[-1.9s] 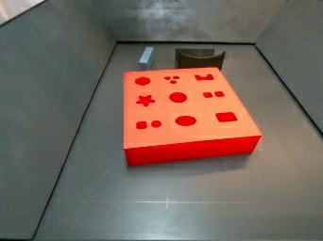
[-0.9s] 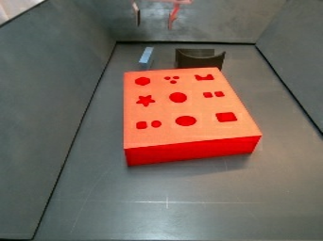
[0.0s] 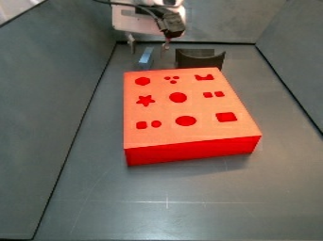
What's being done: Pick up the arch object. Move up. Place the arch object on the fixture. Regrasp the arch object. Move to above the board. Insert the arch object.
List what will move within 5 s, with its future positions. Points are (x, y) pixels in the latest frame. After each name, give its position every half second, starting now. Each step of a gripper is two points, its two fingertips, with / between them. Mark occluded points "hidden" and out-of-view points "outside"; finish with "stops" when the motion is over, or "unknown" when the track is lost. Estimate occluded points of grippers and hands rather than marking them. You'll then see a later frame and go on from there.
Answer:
blue arch block: (147, 59) (147, 59) (136, 60) (132, 60) (134, 60) (133, 56) (131, 44) (131, 29) (132, 14) (138, 1) (158, 1)
gripper: (162, 58)/(137, 54) (156, 60)/(131, 56) (146, 62)/(131, 59) (145, 61)/(133, 59) (146, 61)/(134, 60) (145, 56)/(134, 55) (145, 44)/(133, 43) (145, 29)/(133, 27) (144, 11)/(131, 9) outside outside

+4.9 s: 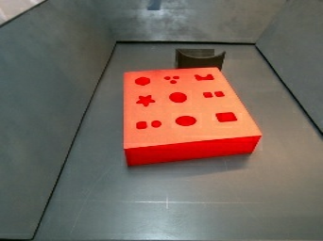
blue arch block: (154, 1) (174, 1) (190, 0) (200, 4) (204, 18) (202, 39) (201, 48) stops
gripper: outside outside (196, 3)/(181, 3) (210, 5)/(195, 5) (206, 34)/(192, 34) (204, 57)/(192, 57) (210, 65)/(187, 64) (216, 50)/(187, 49) (220, 30)/(189, 29) (228, 9)/(192, 6) (230, 3)/outside

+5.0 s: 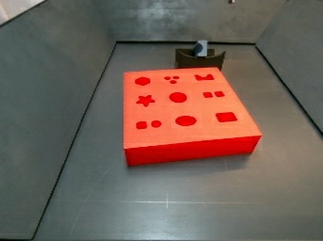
blue arch block: (200, 49) (200, 49) (200, 49) (200, 49) (200, 49) (200, 49) (200, 49) (200, 49) (200, 49) (200, 42) (204, 22)
gripper: (230, 3)/outside (229, 3)/outside outside outside outside outside (218, 18)/(185, 18) (214, 40)/(184, 40) (213, 54)/(184, 54) (206, 46)/(192, 46) (211, 23)/(197, 22)

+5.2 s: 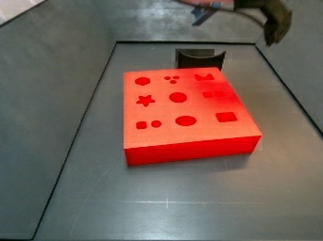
blue arch block: (206, 13) (206, 0) hidden hidden hidden hidden hidden hidden hidden hidden hidden
gripper: (215, 11)/(201, 11) outside outside outside outside outside outside outside outside outside outside

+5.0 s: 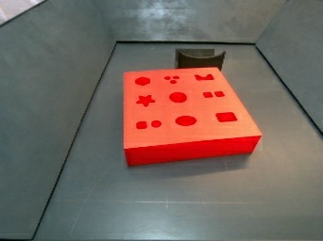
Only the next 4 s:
blue arch block: hidden hidden hidden (188, 9) (198, 31) (202, 41) (205, 50) (207, 57) (207, 63)
gripper: outside outside outside outside (203, 28)/(197, 21) (211, 46)/(206, 38) (212, 56)/(208, 49) (212, 58)/(208, 50) (213, 65)/(208, 58)

